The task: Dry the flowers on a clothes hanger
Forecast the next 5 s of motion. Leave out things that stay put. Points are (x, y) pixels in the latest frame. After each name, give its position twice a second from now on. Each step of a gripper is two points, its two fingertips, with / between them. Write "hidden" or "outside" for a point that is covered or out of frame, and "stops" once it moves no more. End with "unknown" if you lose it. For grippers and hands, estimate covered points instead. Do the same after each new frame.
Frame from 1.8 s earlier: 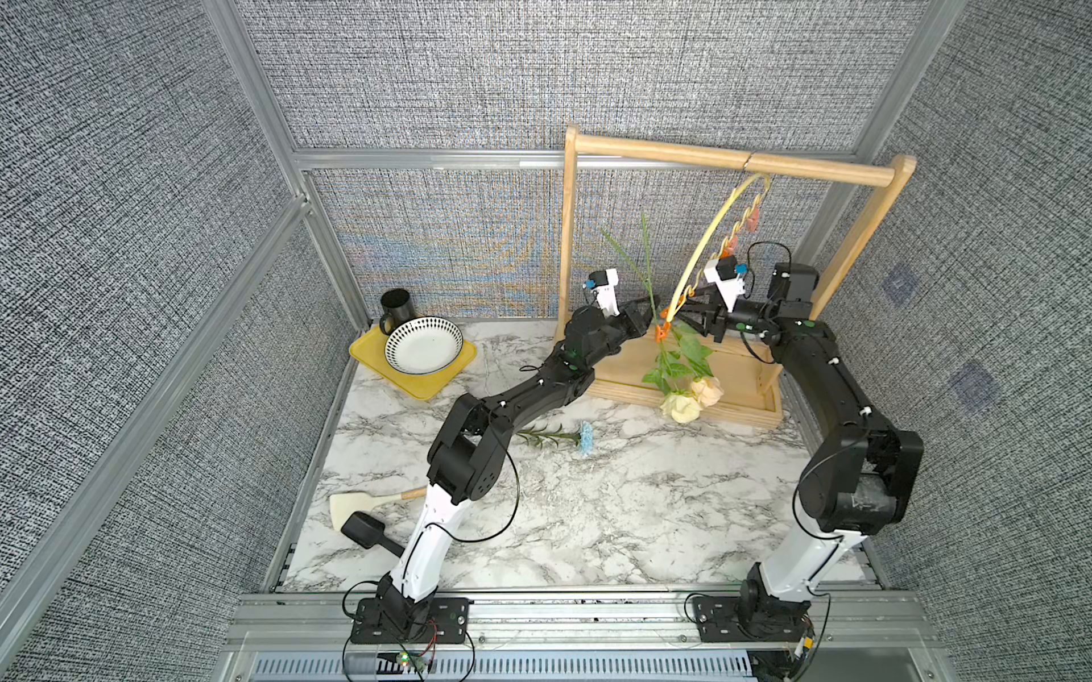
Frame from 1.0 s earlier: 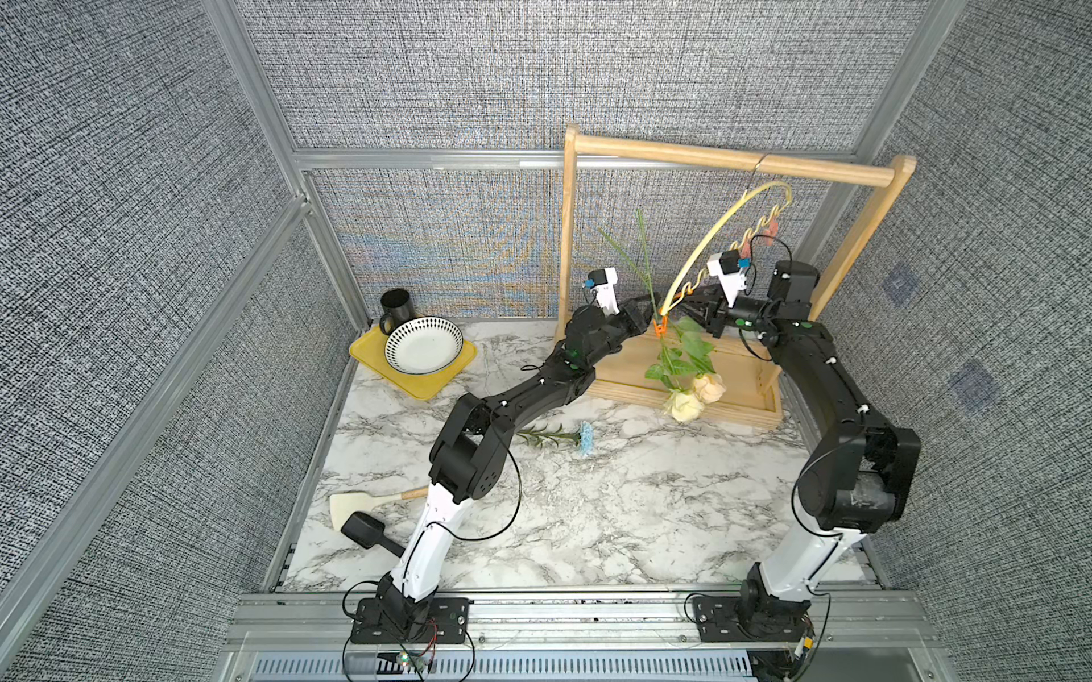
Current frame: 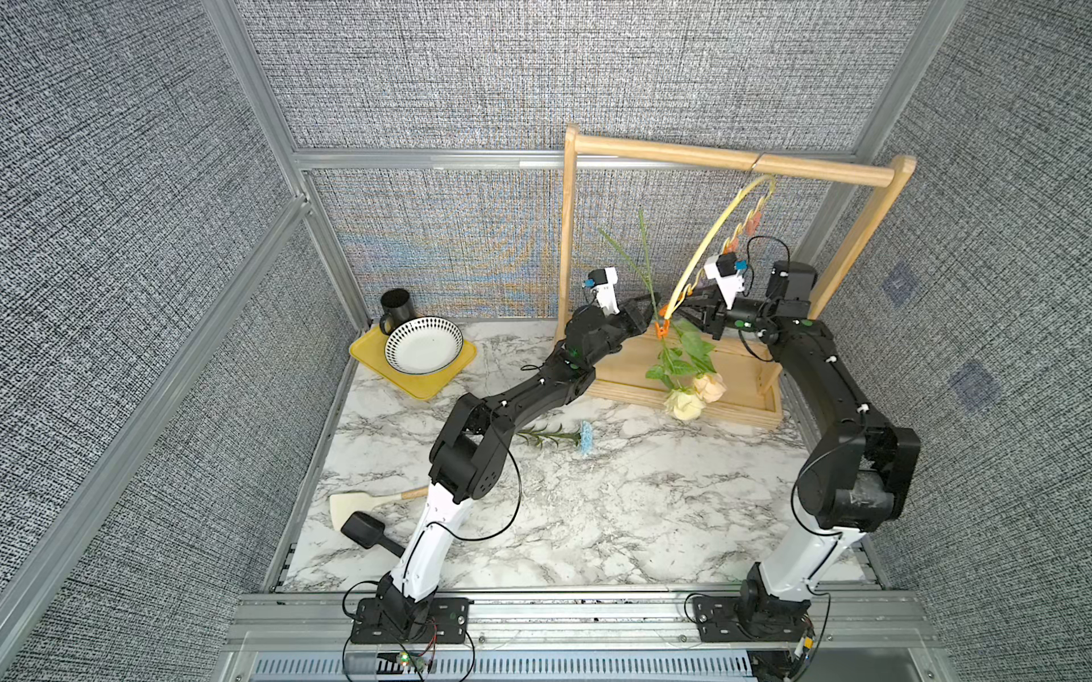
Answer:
cream rose: (671, 351) (671, 351) (673, 352) (678, 354) (693, 358) (709, 364) (707, 363) (713, 356) (704, 356) (709, 358) (717, 362)
peach rose: (676, 341) (678, 341) (681, 343) (688, 344) (699, 347) (704, 344) (692, 335) (707, 343) (695, 343) (701, 340) (703, 341)
robot's left gripper: (658, 295)/(660, 295) (660, 295)/(661, 295) (658, 298)/(661, 297) (654, 300)/(665, 295) (641, 300)/(660, 293) (618, 302)/(639, 294) (595, 316)/(618, 309) (557, 328)/(589, 326) (491, 368)/(532, 360) (430, 428)/(470, 407) (416, 464)/(445, 438)
robot's right gripper: (673, 305)/(677, 297) (673, 309)/(678, 299) (677, 312)/(683, 301) (684, 315)/(691, 303) (693, 325)/(702, 312) (703, 334)/(715, 318) (721, 333)/(741, 317) (751, 337)/(780, 323) (739, 367)/(769, 344) (651, 435)/(659, 397) (565, 460)/(567, 428)

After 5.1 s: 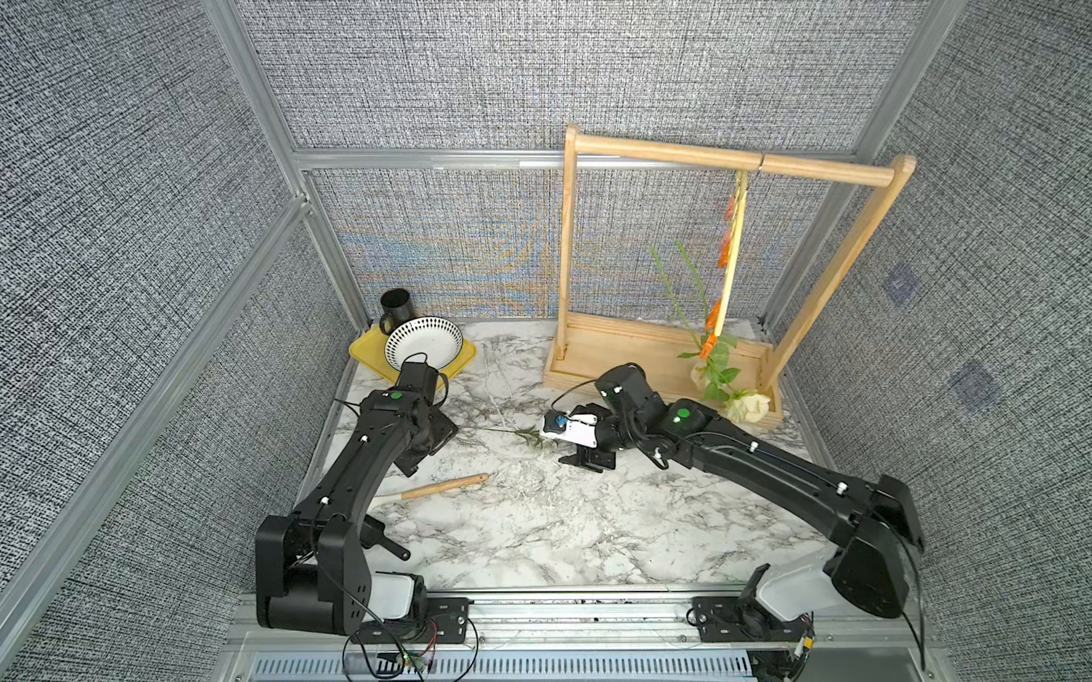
blue flower: (556, 436) (556, 436) (556, 436) (556, 439) (556, 443) (554, 437) (546, 425) (540, 426) (542, 428) (545, 426) (565, 408)
robot's left gripper: (416, 464)/(445, 438) (414, 469)/(444, 441) (422, 465)/(451, 438) (432, 463)/(461, 435) (444, 457)/(474, 429) (457, 448)/(485, 421) (472, 404)/(493, 388) (501, 373)/(505, 372) (514, 372)/(515, 371) (526, 367)/(527, 367) (555, 355)/(556, 355)
robot's right gripper: (561, 460)/(563, 428) (546, 458)/(551, 432) (540, 443)/(547, 421) (543, 441)/(546, 432) (548, 450)/(550, 441) (546, 435)/(547, 431) (542, 421)/(543, 418) (533, 422)/(535, 418) (534, 423)/(539, 413) (560, 438)/(566, 418) (650, 410)/(664, 390)

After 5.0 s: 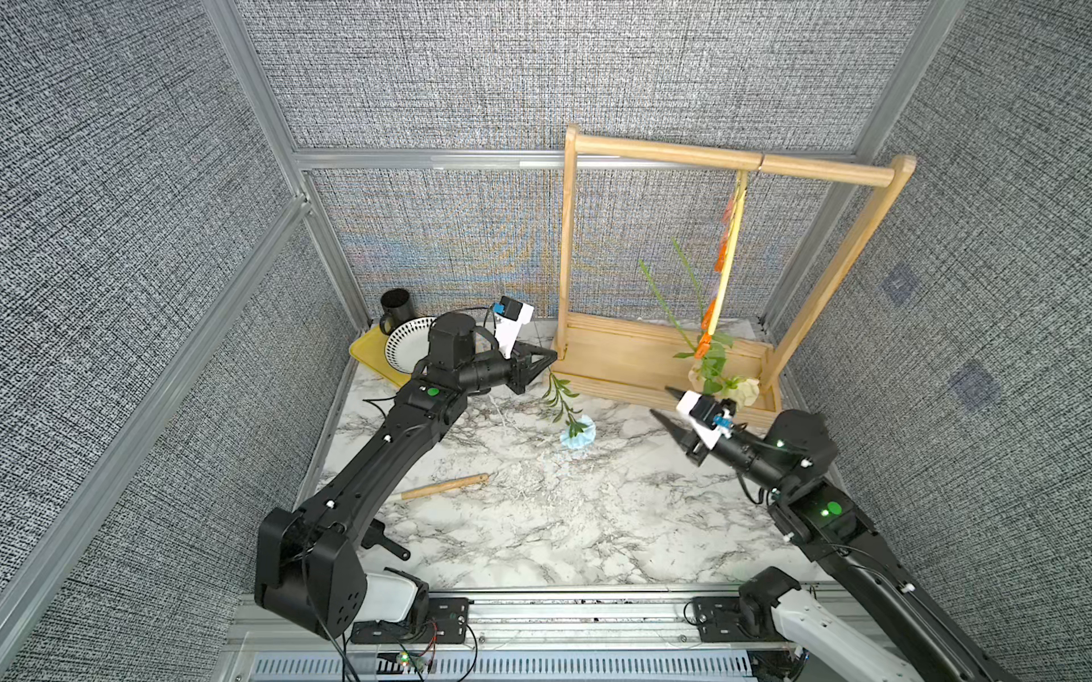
yellow clip hanger: (725, 259) (725, 259) (727, 259) (724, 259) (724, 259) (720, 258) (718, 257) (718, 254) (713, 262) (708, 267) (705, 267)
cream rose: (712, 358) (710, 358) (715, 360) (707, 358) (707, 358) (699, 356) (695, 354) (681, 350) stops
blue flower: (565, 407) (578, 373) (582, 365) (580, 363) (579, 366) (580, 370) (581, 371) (586, 362) (601, 342) (631, 330) (664, 332)
robot's left gripper: (555, 355)/(556, 355) (573, 325)/(574, 325) (572, 317)/(574, 318) (571, 318)/(572, 318) (571, 320)/(572, 321) (573, 324)/(574, 325) (574, 324)/(575, 324) (578, 318)/(579, 319) (588, 296)/(589, 297) (621, 282)/(622, 282) (639, 290)/(640, 290)
robot's right gripper: (650, 409)/(664, 390) (735, 339)/(755, 329) (746, 308)/(765, 300) (723, 312)/(739, 297) (705, 308)/(717, 290) (702, 306)/(714, 287) (701, 304)/(711, 285) (696, 299)/(702, 286) (691, 304)/(697, 292) (688, 304)/(693, 294) (682, 309)/(687, 297)

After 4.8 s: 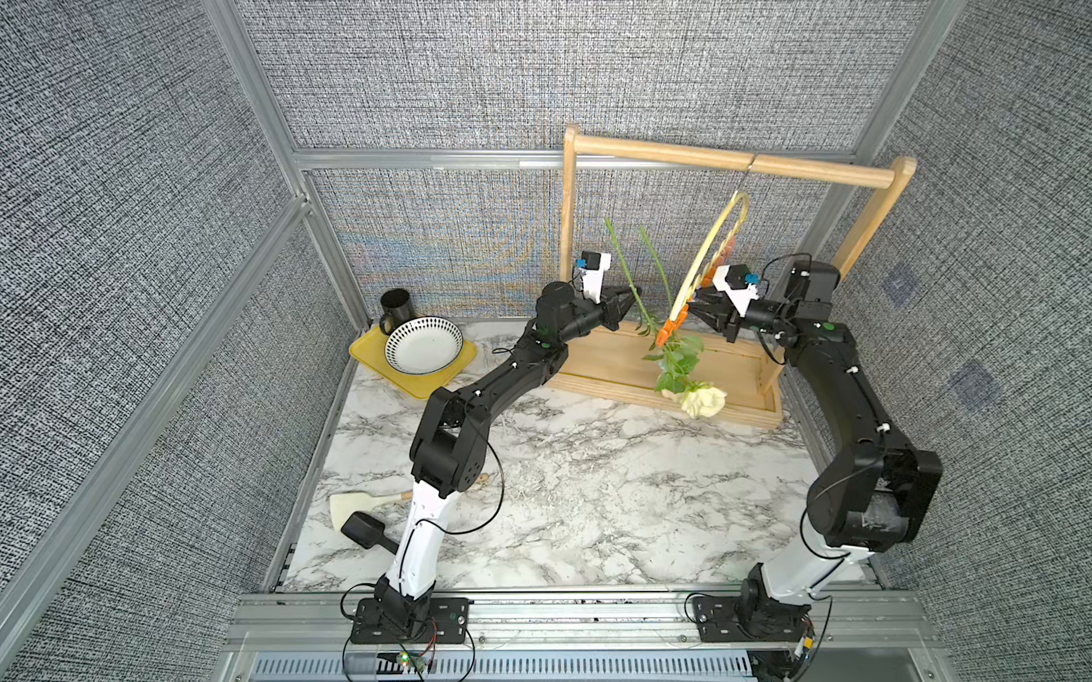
blue flower: (657, 331) (676, 334) (685, 338) (694, 342) (700, 344) stops
robot's left gripper: (638, 289)/(639, 289) (647, 291)/(648, 291) (664, 291)/(665, 291) stops

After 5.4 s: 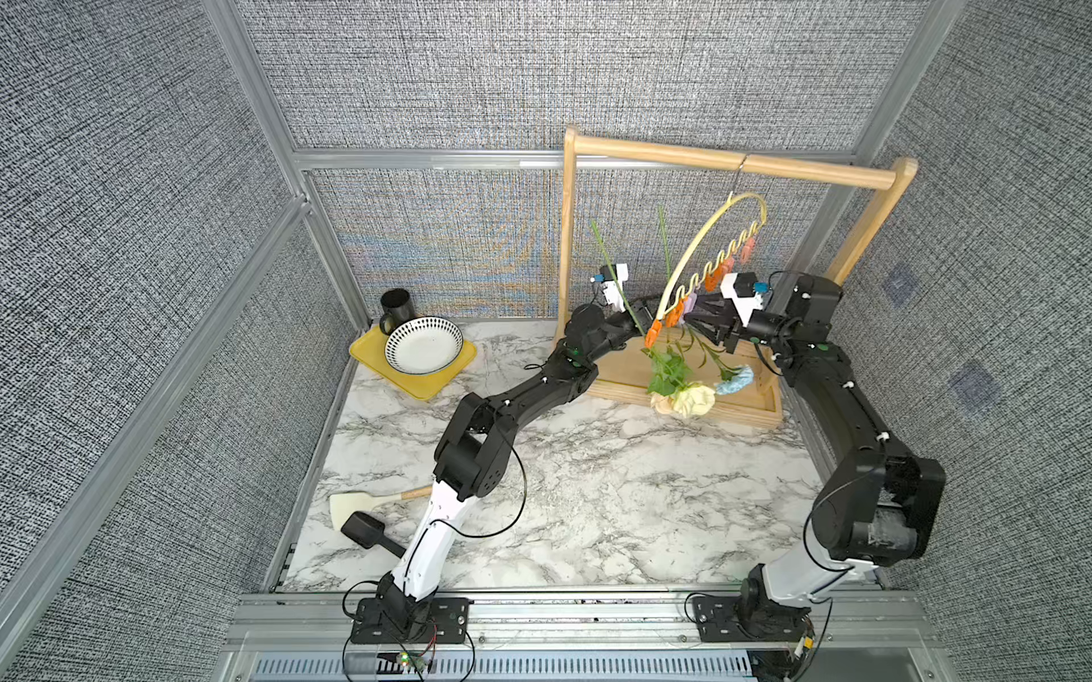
cream rose: (664, 353) (677, 352) (691, 350) (696, 353) (696, 358) stops
peach rose: (664, 346) (673, 345) (682, 343) stops
blue flower: (705, 353) (706, 346) (707, 339) (708, 333) (709, 327) stops
robot's left gripper: (670, 295)/(674, 294) (662, 295)/(670, 293) (646, 297)/(656, 294) (603, 303)/(618, 300) (533, 327)/(566, 323) (450, 385)/(496, 382) (409, 415)/(455, 411) (403, 427)/(447, 424) (406, 411)/(450, 410) stops
robot's right gripper: (684, 316)/(691, 300) (689, 321)/(697, 304) (706, 325)/(717, 308) (726, 335)/(746, 318) (740, 364)/(769, 352) (703, 432)/(749, 410) (698, 450)/(742, 440) (706, 437)/(751, 432) (706, 437)/(751, 430) (694, 430)/(736, 422) (681, 420)/(720, 411)

